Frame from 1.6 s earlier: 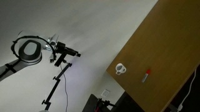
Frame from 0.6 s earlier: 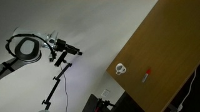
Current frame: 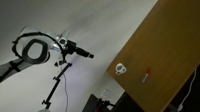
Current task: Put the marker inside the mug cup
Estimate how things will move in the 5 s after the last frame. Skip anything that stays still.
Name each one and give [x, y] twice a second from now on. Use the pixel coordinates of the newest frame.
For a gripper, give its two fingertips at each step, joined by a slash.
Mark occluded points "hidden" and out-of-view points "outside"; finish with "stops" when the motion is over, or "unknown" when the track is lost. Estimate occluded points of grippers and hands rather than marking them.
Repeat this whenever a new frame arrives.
gripper: [93, 56]/[89, 54] [108, 58]/[102, 54] [121, 62]/[113, 58] [125, 65]/[117, 61] [127, 68]/[120, 63] [136, 71]/[128, 66] [143, 72]/[135, 67] [148, 72]/[139, 68] [148, 72]/[139, 68] [150, 73]/[141, 69] [150, 73]/[142, 70]

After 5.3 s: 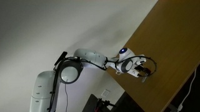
marker with red cap: [146, 76] [145, 76] [144, 75] [143, 73] [141, 70] [139, 67] [137, 65] [136, 63] [134, 60] [130, 59] [126, 58]
gripper: [149, 74]/[141, 71] [148, 74]/[142, 72] [145, 72]/[143, 72] [148, 71]/[145, 70] [146, 67]/[143, 66] [141, 63]/[139, 63] [141, 63]/[139, 63] [140, 61]/[137, 60] [135, 56]/[133, 57] [129, 54]/[127, 55] [127, 55]/[125, 57]

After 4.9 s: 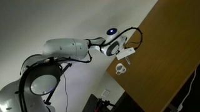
marker with red cap: [126, 58] [124, 57] [118, 54] [112, 53] [111, 55] [111, 57] [112, 59] [112, 61] [112, 62] [113, 63] [118, 66]
gripper: [127, 55]/[125, 57] [125, 54]/[123, 56] [118, 51]/[117, 53] [112, 51]/[111, 52] [109, 53]/[108, 54] [109, 55]/[109, 57] [110, 58]/[110, 59] [110, 59]/[109, 60] [110, 60]/[110, 61] [111, 61]/[110, 62] [112, 61]/[111, 64]

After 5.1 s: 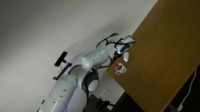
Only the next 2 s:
gripper: [112, 61]/[111, 64] [111, 58]/[109, 62] [112, 53]/[110, 58] [114, 49]/[111, 54] [114, 49]/[111, 54]

